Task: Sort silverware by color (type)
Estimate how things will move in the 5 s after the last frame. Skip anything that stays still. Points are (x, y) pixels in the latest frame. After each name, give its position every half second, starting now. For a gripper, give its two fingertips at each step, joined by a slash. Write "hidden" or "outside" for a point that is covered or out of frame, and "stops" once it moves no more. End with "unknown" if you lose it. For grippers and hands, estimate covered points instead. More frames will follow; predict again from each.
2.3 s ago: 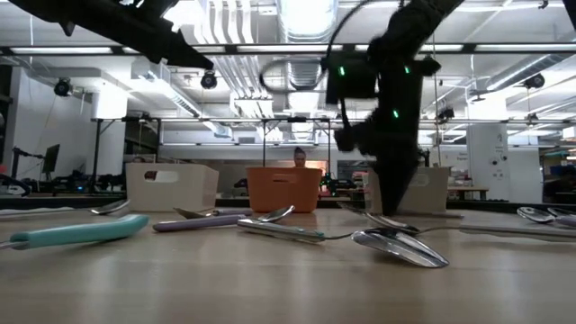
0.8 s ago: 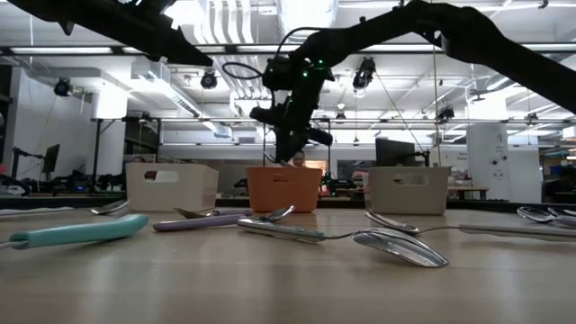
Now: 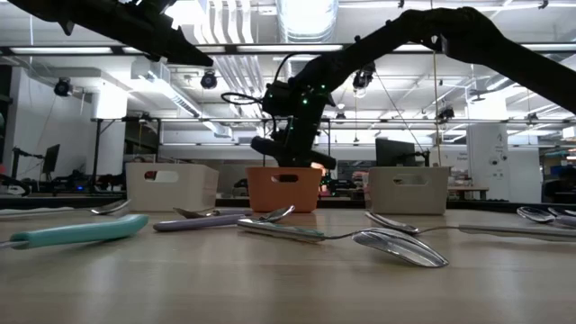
purple-handled spoon: (220, 213) (220, 213) (220, 213) (220, 213) (220, 213) (220, 213) (220, 213) (220, 213) (220, 213) (221, 213) (227, 198)
robot's left gripper: (209, 63)/(211, 63) (209, 63)/(211, 63) (209, 63)/(211, 63) (209, 66)/(211, 65) (193, 100)/(194, 97) (189, 111)/(190, 106) (210, 144)/(213, 140) (229, 178)/(232, 177) (232, 197)/(238, 198) (224, 217)/(234, 221) (226, 223)/(227, 224)
robot's right gripper: (283, 189)/(285, 189) (280, 188)/(286, 190) (269, 163)/(278, 166) (289, 93)/(295, 95) (315, 70)/(317, 74) (346, 98)/(348, 101) (333, 81)/(335, 84) stops

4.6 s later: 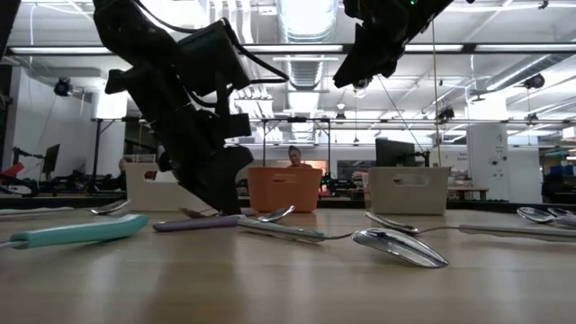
purple-handled spoon: (221, 212) (230, 191) (245, 153) (275, 115) (276, 115) (277, 114) (284, 111) (295, 94) (297, 56) (296, 38) (296, 32)
robot's left gripper: (223, 219)/(232, 224) (227, 222)/(228, 223) (251, 149)/(250, 150) (278, 112)/(277, 114) (282, 106)/(281, 108) (278, 111)/(276, 114) (275, 82)/(271, 89) (254, 24)/(253, 25) (229, 2)/outside (258, 10)/(263, 0) (286, 12)/outside
robot's right gripper: (334, 80)/(335, 82) (334, 80)/(335, 83) (331, 70)/(333, 78) (321, 80)/(325, 96) (291, 122)/(295, 133) (281, 121)/(282, 122) (288, 120)/(288, 121) (300, 112)/(301, 113) (292, 68)/(293, 69) (290, 43)/(290, 44) (285, 43)/(285, 44)

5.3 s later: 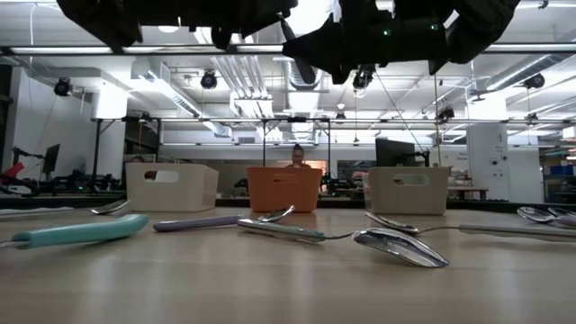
purple-handled spoon: (293, 38) (286, 45) (278, 55) (276, 53) (274, 52) (280, 57) (284, 116) (284, 165) hidden hidden hidden
robot's left gripper: (287, 9)/(294, 0) (284, 17)/(284, 17) (276, 29)/(276, 29) (274, 29)/(274, 29) (266, 31)/(270, 29) (239, 23)/(250, 22) (205, 40)/(215, 46) (195, 50)/(205, 57) stops
robot's right gripper: (284, 47)/(284, 48) (285, 54)/(288, 59) (285, 66)/(292, 72) (273, 76)/(279, 77) (273, 74)/(274, 75) (278, 70)/(279, 70) (283, 136)/(284, 137) (283, 179)/(284, 179) (280, 190)/(282, 191) (279, 192)/(282, 194) (276, 184)/(285, 189)

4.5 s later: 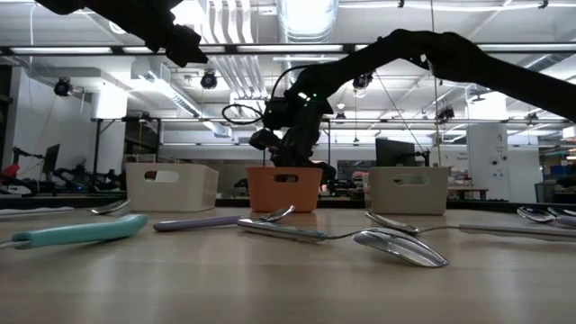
silver spoon: (61, 210) (61, 210) (61, 210) (61, 210) (61, 210) (62, 210) (63, 210) (75, 200) (125, 128) (172, 116) (193, 143)
robot's left gripper: (194, 52)/(204, 59) (194, 52)/(204, 59) (196, 59)/(206, 64) (197, 104)/(203, 97) (92, 179)/(101, 178) (71, 205)/(77, 210) (75, 215)/(77, 217) (96, 207)/(96, 208) (162, 126)/(162, 126) (193, 116)/(193, 116) (195, 144)/(195, 144)
robot's right gripper: (279, 192)/(282, 194) (276, 184)/(285, 189) (275, 124)/(280, 127) (280, 43)/(282, 47) (300, 38)/(302, 43) (310, 38)/(312, 44) (310, 42)/(312, 47) (313, 48)/(314, 52) (323, 70)/(324, 74) (342, 78)/(342, 80) (357, 75)/(355, 76)

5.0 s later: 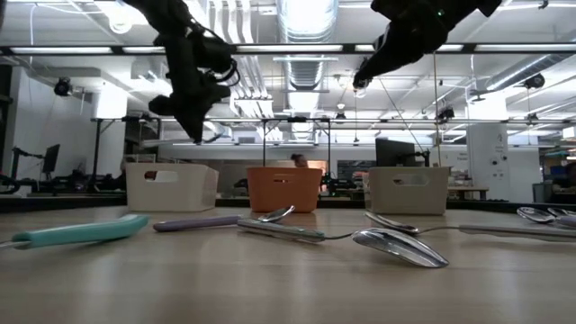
silver spoon: (193, 143) (175, 166) (174, 177) (177, 180) (177, 181) hidden hidden hidden hidden hidden hidden
robot's left gripper: (195, 144)/(195, 144) (183, 173)/(183, 173) (185, 184)/(185, 184) (186, 188)/(186, 188) (185, 186)/(189, 186) (195, 155)/(199, 154) (203, 151)/(208, 150) (214, 110)/(216, 109) (207, 104)/(209, 104) stops
robot's right gripper: (357, 75)/(355, 76) (355, 71)/(353, 72) (350, 64)/(348, 65) (350, 64)/(348, 65) (349, 64)/(348, 65) (350, 65)/(349, 68) (352, 74)/(354, 80) (343, 74)/(346, 79) (372, 111)/(377, 115) (391, 124)/(397, 127) (451, 114)/(451, 120)

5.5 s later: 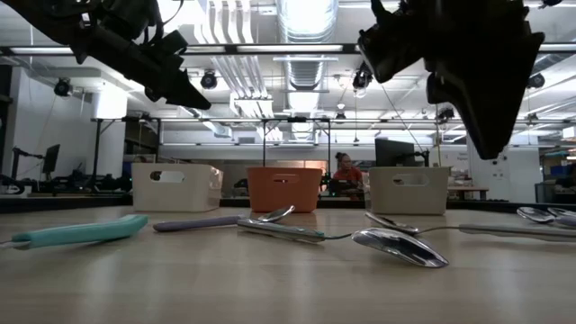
teal-handled spoon: (568, 215) (568, 215) (568, 215) (568, 215) (568, 215) (567, 215) (565, 213) (558, 164) (437, 107) (423, 130) (408, 154)
robot's right gripper: (494, 148)/(490, 151) (519, 147)/(519, 149) outside outside outside outside outside outside (419, 108)/(422, 109) (377, 130)/(379, 130) (395, 157)/(396, 157)

